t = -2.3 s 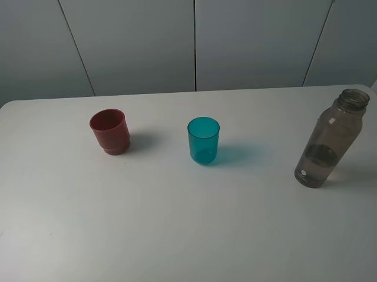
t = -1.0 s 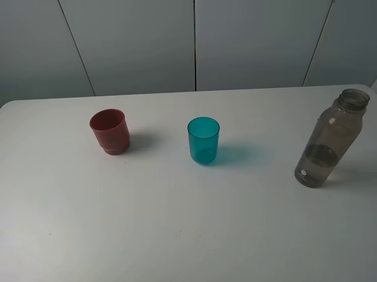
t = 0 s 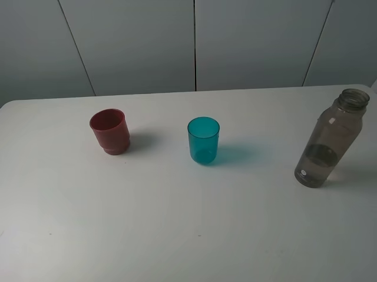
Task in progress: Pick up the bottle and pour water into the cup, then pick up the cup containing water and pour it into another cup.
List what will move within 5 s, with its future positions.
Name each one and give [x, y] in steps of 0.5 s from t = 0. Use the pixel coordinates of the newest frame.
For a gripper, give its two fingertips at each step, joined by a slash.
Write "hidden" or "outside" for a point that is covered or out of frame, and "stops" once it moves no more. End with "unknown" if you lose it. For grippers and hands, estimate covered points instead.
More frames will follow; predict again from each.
black robot gripper: outside outside [332, 160]/[356, 143] [324, 159]/[350, 141] [313, 158]/[341, 138] [303, 157]/[333, 135] [306, 159]/[336, 137] [310, 160]/[340, 139] [306, 164]/[336, 142] [298, 167]/[329, 145] [296, 161]/[327, 140]

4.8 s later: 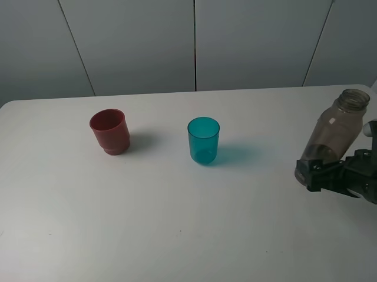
black robot gripper: [296, 163]/[327, 142] [297, 157]/[328, 136] [299, 152]/[330, 132] [301, 149]/[331, 129] [299, 144]/[328, 125] [295, 148]/[324, 128] [294, 146]/[323, 126] [294, 142]/[323, 123] stops

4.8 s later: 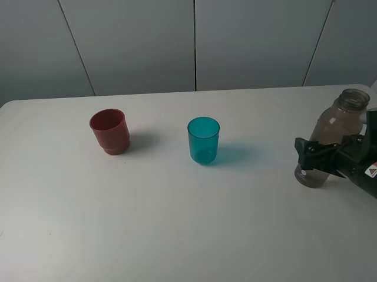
smoky transparent bottle: [331, 139] [332, 138] [330, 126] [317, 99] [292, 73] [266, 79] [241, 86] [239, 80] stops
black robot gripper: [295, 140]/[323, 122] [300, 140]/[322, 125] [298, 131]/[317, 117] [286, 107]/[305, 97] [266, 85]/[285, 77] [245, 92]/[263, 82] [227, 100]/[243, 87] [231, 96]/[243, 78] [238, 97]/[245, 75] [243, 98]/[246, 73] [247, 97]/[243, 72]

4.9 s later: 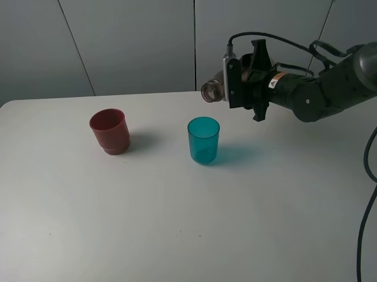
smoky transparent bottle: [238, 80] [239, 79] [239, 79] [239, 78] [240, 77] [240, 76] [239, 74] [237, 74] [231, 75] [234, 75] [237, 74]
black robot gripper: [247, 97]/[244, 72] [249, 96]/[241, 72] [250, 95]/[241, 71] [251, 93]/[240, 71] [252, 91]/[238, 70] [253, 90]/[237, 70] [253, 89]/[236, 69] [251, 88]/[232, 70] [246, 87]/[225, 71] [240, 88]/[231, 72] [235, 88]/[237, 74]

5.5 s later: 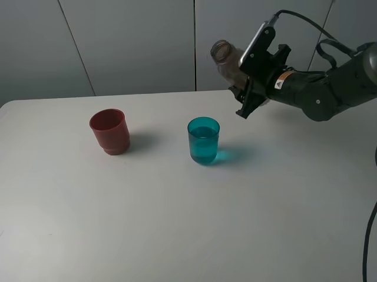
smoky transparent bottle: [240, 73] [264, 74] [266, 72] [267, 76] stops
black robot gripper: [229, 89]/[243, 75] [246, 84]/[266, 75] [247, 79]/[267, 73] [248, 81]/[269, 75] [243, 83]/[272, 73] [250, 100]/[279, 87] [252, 147]/[286, 127] [237, 177]/[264, 148] [221, 166]/[246, 137] [205, 170]/[226, 139] [201, 162]/[223, 132]

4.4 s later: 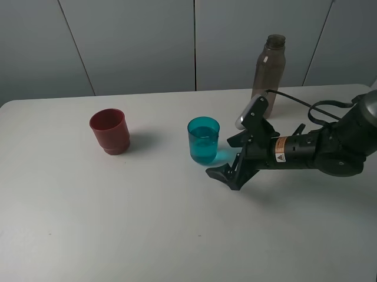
black robot gripper: [206, 171]/[227, 140] [201, 163]/[223, 133] [197, 159]/[220, 130] [194, 158]/[216, 131] [189, 155]/[211, 130] [187, 151]/[209, 126] [183, 152]/[205, 127] [177, 151]/[199, 126] [175, 151]/[198, 127] [175, 150]/[197, 128] [176, 149]/[195, 129]

